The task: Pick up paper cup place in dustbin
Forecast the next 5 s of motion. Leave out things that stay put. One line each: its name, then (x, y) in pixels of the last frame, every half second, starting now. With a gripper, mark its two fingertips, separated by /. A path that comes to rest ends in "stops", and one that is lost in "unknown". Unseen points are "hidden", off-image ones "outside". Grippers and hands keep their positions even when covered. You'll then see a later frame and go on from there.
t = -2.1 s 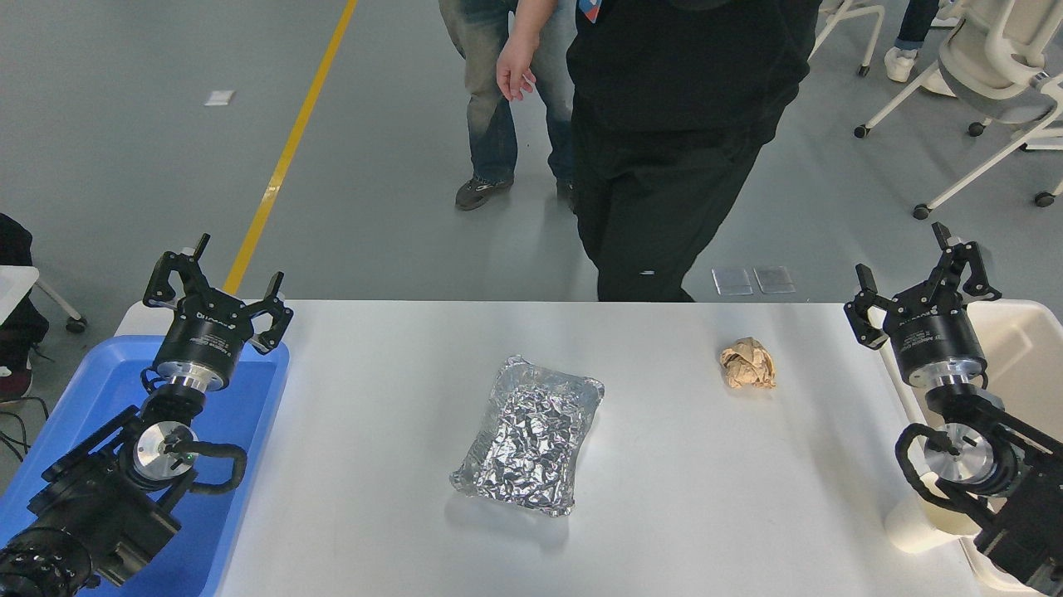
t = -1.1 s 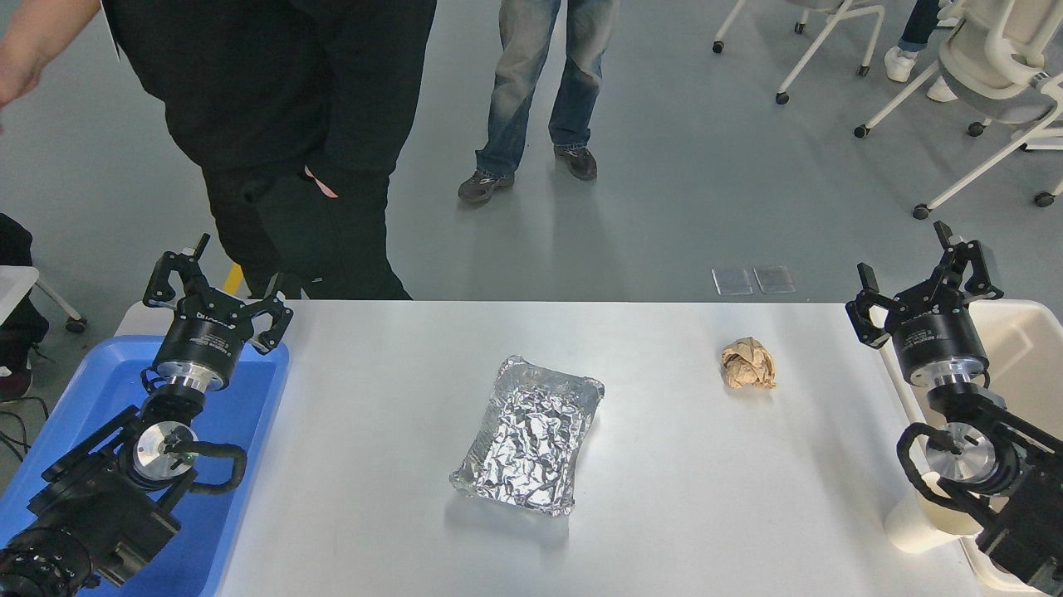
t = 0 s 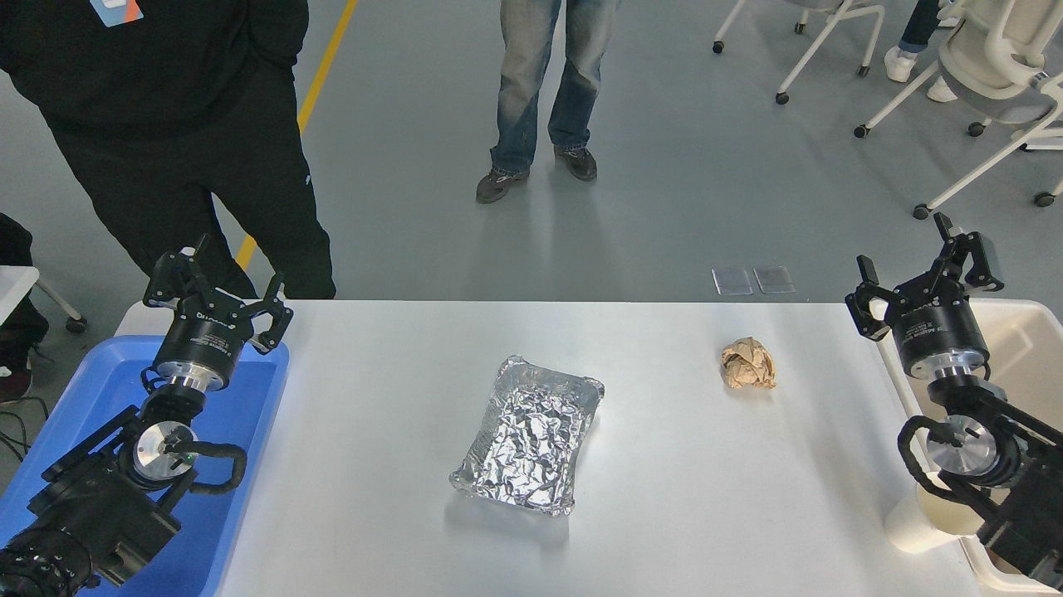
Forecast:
robot's right gripper: (938, 216)/(867, 255) (906, 165)/(881, 228) (908, 172)/(937, 226) (892, 183)/(941, 235) (915, 218)/(991, 263) (988, 259)/outside (972, 288)/outside (978, 368)/outside (976, 451)/(1061, 495) (969, 486)/(1053, 530) (949, 511)/(1024, 553)

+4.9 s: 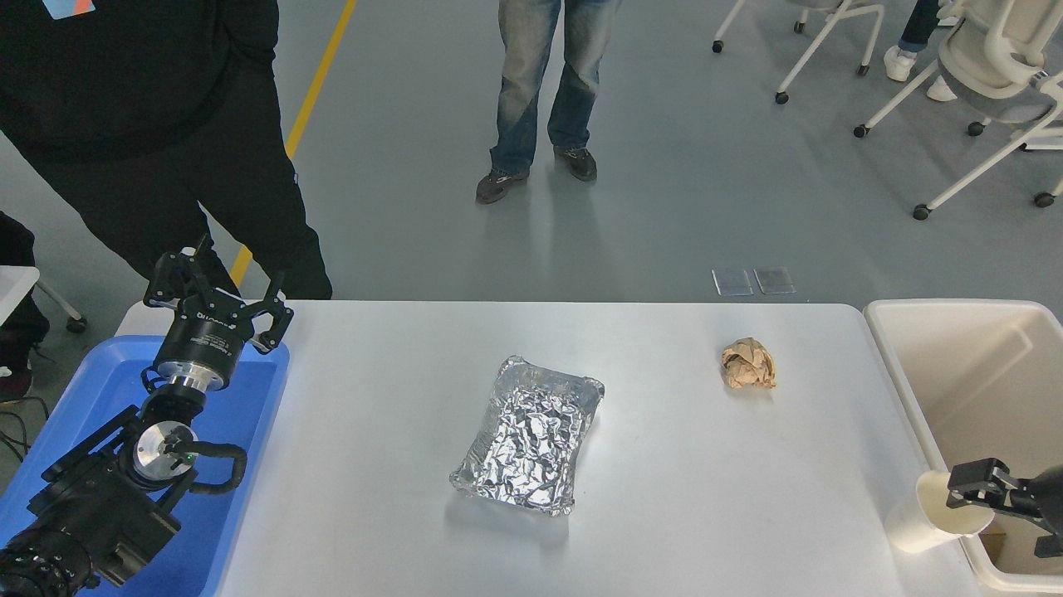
white paper cup: (937, 514) (937, 514) (932, 503) (933, 421) (981, 294) (1013, 229) (1038, 225) (1058, 272) (1045, 369) (1020, 423) hidden
robot's right gripper: (955, 505)/(1035, 550) (962, 520)/(994, 538) (966, 520)/(966, 520) (962, 437)/(962, 437) (1014, 309)/(1014, 309) (1049, 242)/(1049, 242) outside outside outside (1041, 448)/(1041, 448) (1013, 418)/outside

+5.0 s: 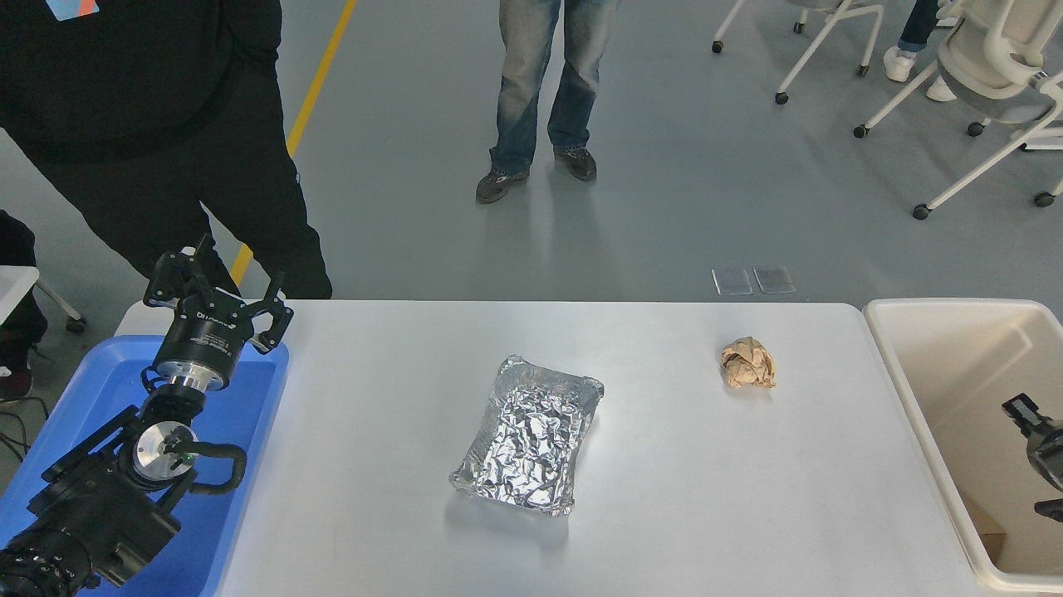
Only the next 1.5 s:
robot's right gripper: (1013, 415)/outside (1002, 284)/(1056, 336) (832, 186)/(895, 226) (768, 186)/(845, 216)

